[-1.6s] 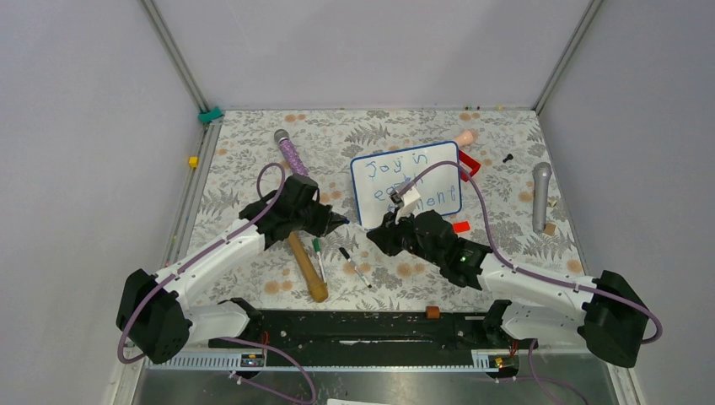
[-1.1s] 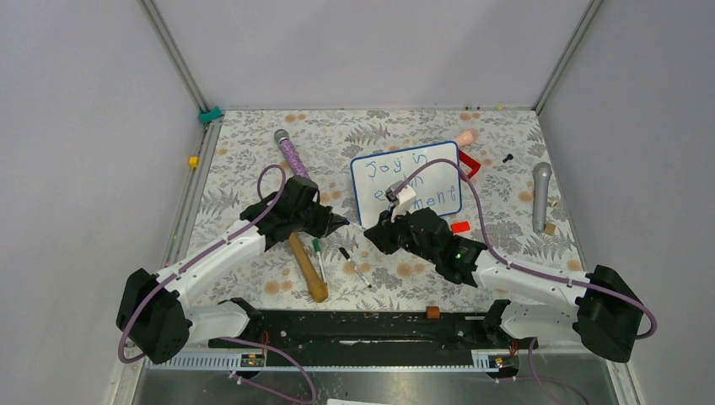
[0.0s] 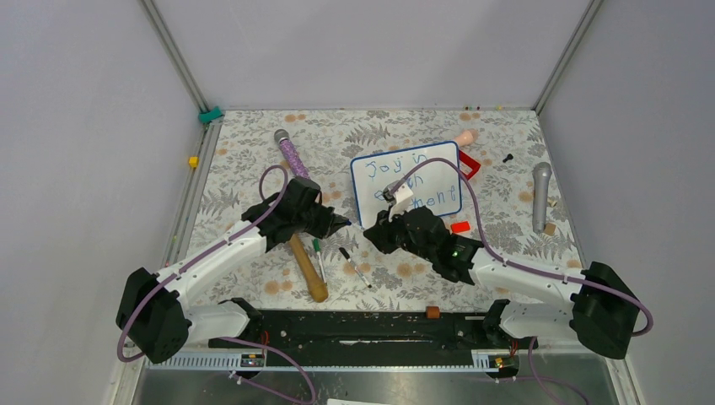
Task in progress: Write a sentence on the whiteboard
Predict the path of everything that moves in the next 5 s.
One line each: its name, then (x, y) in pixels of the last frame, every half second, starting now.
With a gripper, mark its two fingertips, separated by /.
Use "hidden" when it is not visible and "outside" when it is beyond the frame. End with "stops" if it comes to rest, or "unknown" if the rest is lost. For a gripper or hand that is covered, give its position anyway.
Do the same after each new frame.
white marker with blue ink: (373, 235) (374, 236) (374, 236) (374, 237) (376, 238) (385, 239) (394, 246) stops
blue marker cap: (346, 223) (347, 223) (347, 224) (353, 229) (360, 234) hidden (332, 209) (332, 209) (331, 209) hidden hidden
robot's left gripper: (345, 222)/(345, 221) (345, 223)/(345, 222) (345, 223)/(346, 222) (345, 226)/(346, 225) (361, 233)/(361, 233) (312, 229)/(330, 201) (308, 188)/(338, 193) (316, 199)/(339, 211) (326, 202)/(340, 210) (323, 211)/(337, 219) (313, 210)/(326, 216)
robot's right gripper: (365, 232)/(367, 231) (366, 232)/(368, 231) (366, 234)/(368, 233) (363, 235)/(366, 234) (364, 236)/(366, 235) (385, 236)/(388, 235) (387, 242)/(389, 241) stops

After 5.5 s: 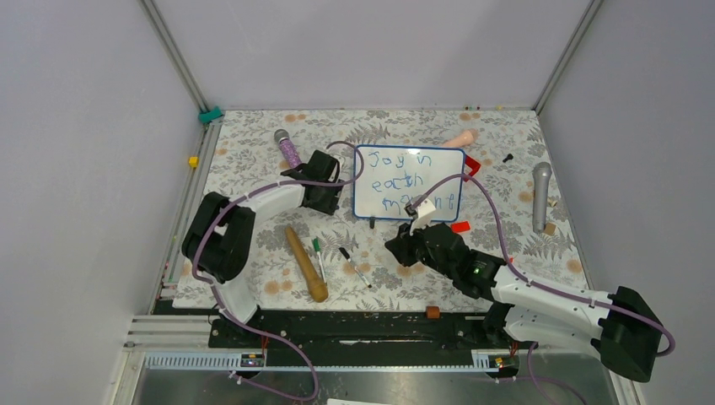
white marker with blue ink: (393, 246) (392, 246) (391, 246) (391, 246) (392, 246) (404, 249) (406, 270) (394, 270) stops
blue marker cap: hidden hidden (328, 207) (327, 208) hidden hidden (364, 261) stops
robot's left gripper: (315, 204)/(330, 210) (320, 206)/(334, 211) (325, 202)/(332, 205) (323, 206)/(330, 207) (317, 215)/(318, 216) (343, 229)/(344, 230) (362, 258)/(362, 259) stops
robot's right gripper: (386, 243)/(388, 242) (385, 243)/(387, 241) (383, 244)/(385, 243) (382, 242)/(384, 241) (384, 243)/(386, 242) (395, 246)/(398, 245) (400, 269)/(402, 269) (386, 270)/(388, 269) stops

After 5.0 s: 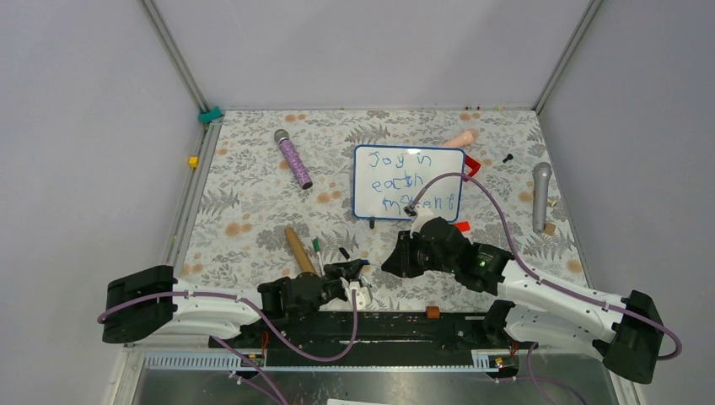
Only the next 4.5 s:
white marker with blue ink: (391, 267) (383, 265) (376, 264) (387, 258) (403, 253) (410, 250) (408, 248) (416, 247) stops
blue marker cap: (364, 263) (360, 263) (356, 266) (370, 260) hidden hidden hidden (403, 234) stops
robot's left gripper: (362, 262)/(362, 263) (358, 263)/(359, 265) (355, 264)/(355, 266) (376, 254)/(378, 261) (375, 229)/(389, 252) (330, 212)/(356, 229) (288, 199)/(321, 198) (268, 199)/(302, 192) (244, 214)/(277, 209) (237, 202)/(270, 197)
robot's right gripper: (383, 266)/(385, 266) (373, 266)/(375, 266) (364, 267)/(366, 266) (381, 259)/(384, 258) (416, 256)/(419, 254) (414, 269)/(417, 268) (397, 255)/(421, 240) (449, 219)/(483, 218) (473, 217)/(507, 221) (472, 197)/(504, 202)

